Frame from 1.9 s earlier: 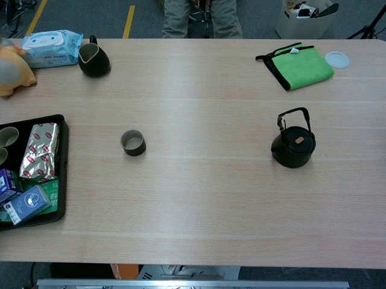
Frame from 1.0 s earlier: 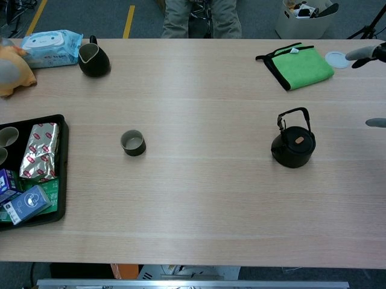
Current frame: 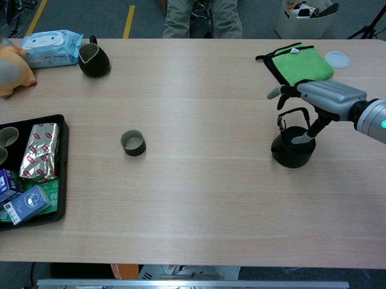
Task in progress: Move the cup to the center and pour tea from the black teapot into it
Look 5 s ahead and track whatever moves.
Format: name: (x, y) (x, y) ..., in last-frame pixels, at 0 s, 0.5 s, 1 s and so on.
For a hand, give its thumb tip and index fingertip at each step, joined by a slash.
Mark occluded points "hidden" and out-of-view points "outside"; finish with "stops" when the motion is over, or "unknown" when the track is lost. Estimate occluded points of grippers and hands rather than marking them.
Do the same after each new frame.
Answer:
black teapot: (294, 142) (295, 145) (299, 150) (301, 154) (301, 154) (301, 154) (301, 154) (302, 158) (302, 160) (302, 143) (313, 136)
right robot hand: (293, 141)/(268, 97) (290, 146)/(265, 102) (310, 162)/(280, 115) (323, 174)/(295, 133) (328, 182)/(306, 154) (331, 191)/(311, 164) (331, 198)/(314, 173) (324, 197)/(322, 182) (308, 180)/(326, 164) (309, 156)/(334, 138) (311, 135)/(350, 115)

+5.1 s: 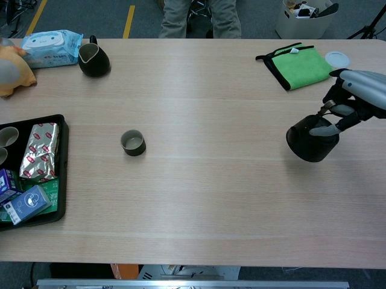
black teapot: (314, 135) (318, 131) (325, 128) (338, 120) (350, 113) (359, 110) (361, 110) (363, 111) (366, 112) stops
small dark teacup: (133, 143) (133, 143) (133, 143) (133, 143) (133, 143) (133, 143) (133, 143) (133, 143) (133, 143) (134, 144) (145, 144)
left robot hand: outside outside outside outside (19, 137)/(35, 84) (80, 149)/(101, 110) (107, 153)/(126, 121) (124, 155)/(140, 127) (128, 156)/(144, 131) (131, 157)/(144, 135) (141, 157)/(155, 135)
right robot hand: (311, 132)/(352, 113) (311, 126)/(358, 109) (318, 115)/(363, 106) (329, 108)/(375, 101) (341, 100)/(385, 93) (352, 95)/(385, 89) (353, 96)/(385, 90) (355, 96)/(385, 90) (359, 97)/(385, 91) stops

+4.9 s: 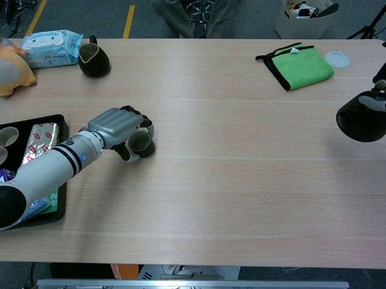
black teapot: (367, 113) (365, 112) (368, 112) (370, 111) (368, 109) (351, 109) (324, 111) (291, 114) (253, 117) (229, 118) (218, 116)
small dark teacup: (142, 144) (167, 144) (182, 147) (190, 149) stops
left robot hand: (138, 157)/(151, 135) (163, 157)/(179, 135) (178, 160)/(192, 139) (186, 161)/(203, 135) (177, 152)/(199, 114) (126, 125)/(144, 79) (68, 112)/(81, 57) (29, 119)/(40, 59) (11, 127)/(21, 63) (4, 129)/(12, 64) (1, 128)/(7, 62)
right robot hand: (360, 99)/(385, 92) (358, 98)/(385, 92) (363, 98)/(385, 92) (365, 97)/(385, 91) (362, 97)/(385, 89) (342, 99)/(379, 91) (311, 104)/(352, 95) (275, 110)/(310, 99) (236, 114)/(265, 104) (210, 116)/(233, 106) (196, 118)/(215, 106)

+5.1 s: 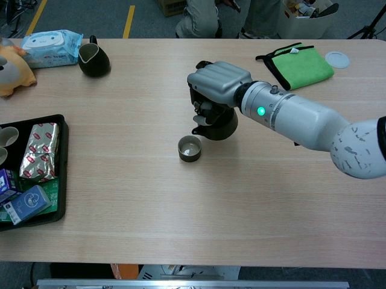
black teapot: (217, 116) (213, 116) (216, 114) (217, 113) (214, 114) (212, 117) (218, 120) (229, 112) (245, 116) (254, 121) (255, 124)
left robot hand: (1, 128)/(5, 61) (0, 128)/(1, 61) (0, 128)/(1, 61) (0, 127)/(3, 60) outside (0, 128)/(4, 63) (4, 130)/(10, 64) (8, 129)/(14, 64) (12, 132)/(22, 69) (17, 136)/(27, 74) (22, 139)/(32, 77)
right robot hand: (194, 118)/(212, 107) (191, 121)/(205, 110) (194, 121)/(206, 110) (195, 120)/(207, 108) (193, 120)/(205, 110) (191, 123)/(204, 113) (196, 125)/(212, 114) (209, 111)/(230, 101) (228, 113)/(251, 104) (239, 117)/(261, 109) (241, 121)/(263, 115)

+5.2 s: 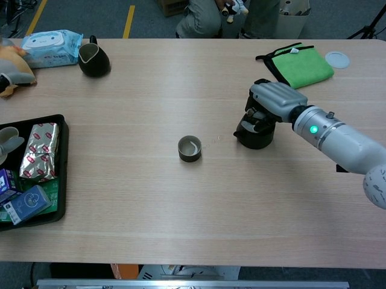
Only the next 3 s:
left robot hand: (23, 140)/(34, 79) (25, 141)/(37, 81) (27, 142)/(40, 82) (28, 142)/(41, 83) (26, 141)/(39, 81) (18, 135)/(28, 73) (5, 128)/(10, 63)
right robot hand: (242, 123)/(264, 117) (245, 124)/(266, 118) (248, 123)/(258, 116) (251, 120)/(245, 102) (258, 114)/(241, 78) (302, 100)/(288, 59) (373, 85)/(364, 37)

